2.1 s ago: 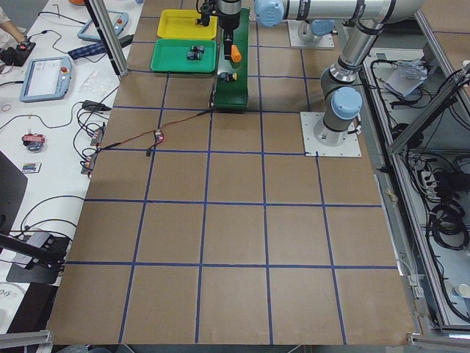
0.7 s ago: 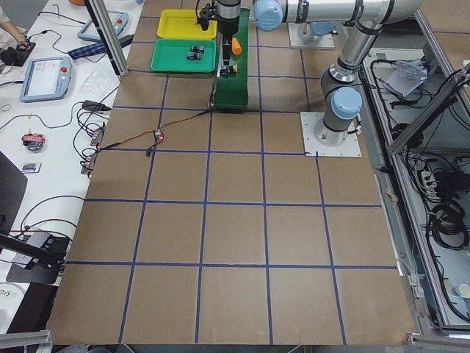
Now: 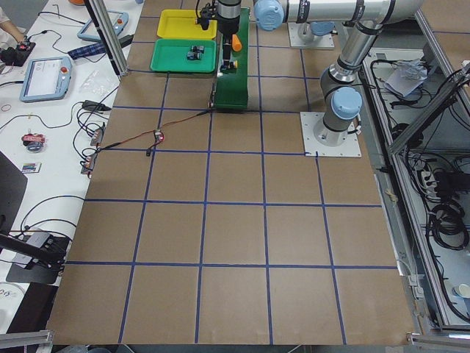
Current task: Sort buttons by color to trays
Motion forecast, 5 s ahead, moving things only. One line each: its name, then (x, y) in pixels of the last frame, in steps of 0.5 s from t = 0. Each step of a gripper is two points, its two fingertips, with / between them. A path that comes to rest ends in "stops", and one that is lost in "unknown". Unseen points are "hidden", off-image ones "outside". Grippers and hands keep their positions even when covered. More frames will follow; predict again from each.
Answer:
yellow push button with black body: (229, 65) (230, 63) (230, 60) (230, 57) (231, 54) (231, 52) (231, 50) (231, 47) (231, 45) hidden hidden
orange cylinder: (236, 43) (236, 40) (236, 38) (236, 36) (236, 33) (236, 31) (236, 29) (236, 27) (236, 24) stops
robot's right gripper: (220, 9)/outside (220, 9)/outside (220, 9)/outside (220, 10)/outside (221, 11)/(225, 1) (223, 17)/(227, 7) (223, 29)/(226, 19) (223, 39)/(225, 30) (225, 46)/(227, 38) (228, 48)/(230, 42) (225, 42)/(227, 37)

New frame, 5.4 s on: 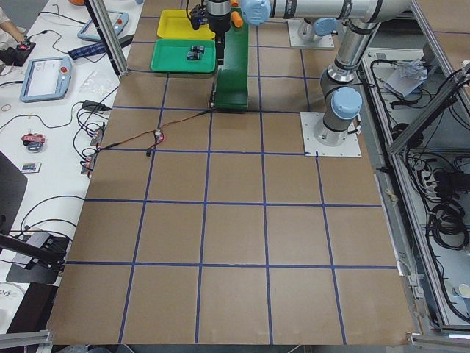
orange cylinder: (236, 19) (236, 17) (236, 15) (236, 13) (236, 10) (237, 9) (237, 7) (237, 5) (237, 3) stops
robot's right gripper: (211, 25)/(212, 20) (197, 25)/(198, 20) (195, 27)/(196, 18) (197, 18)/(199, 7) (210, 2)/outside outside outside outside outside stops

